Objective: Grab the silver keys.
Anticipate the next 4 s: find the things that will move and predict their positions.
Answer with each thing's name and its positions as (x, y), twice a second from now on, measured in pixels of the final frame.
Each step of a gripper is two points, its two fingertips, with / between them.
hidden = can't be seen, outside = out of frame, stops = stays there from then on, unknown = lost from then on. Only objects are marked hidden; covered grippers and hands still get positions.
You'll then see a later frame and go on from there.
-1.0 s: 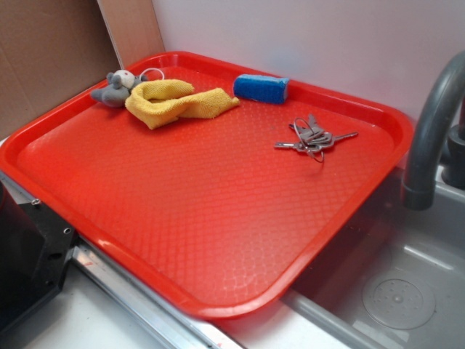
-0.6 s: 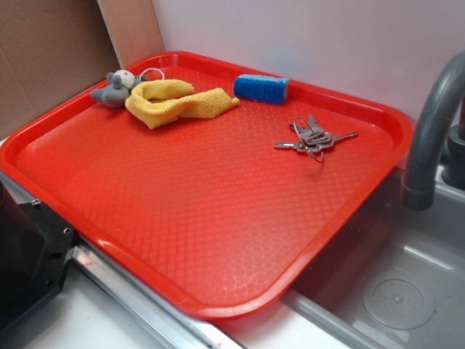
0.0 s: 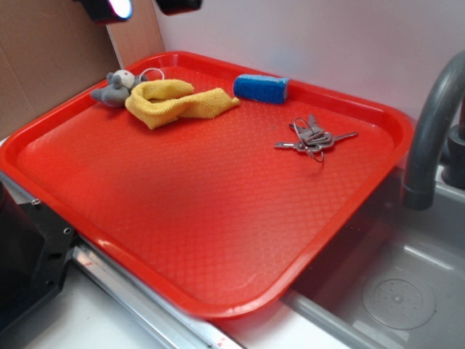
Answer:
silver keys: (313, 138) (313, 138) (313, 138) (313, 138) (313, 138) (312, 138) (310, 139) (215, 83) (128, 31)
gripper: (124, 19)/(166, 13) (140, 32)/(183, 21) (180, 62)/(221, 54) (224, 98)/(265, 94) (269, 133)/(308, 133) (286, 146)/(314, 148) (285, 144)/(294, 147) (186, 60)/(195, 63) (119, 7)/(128, 9)

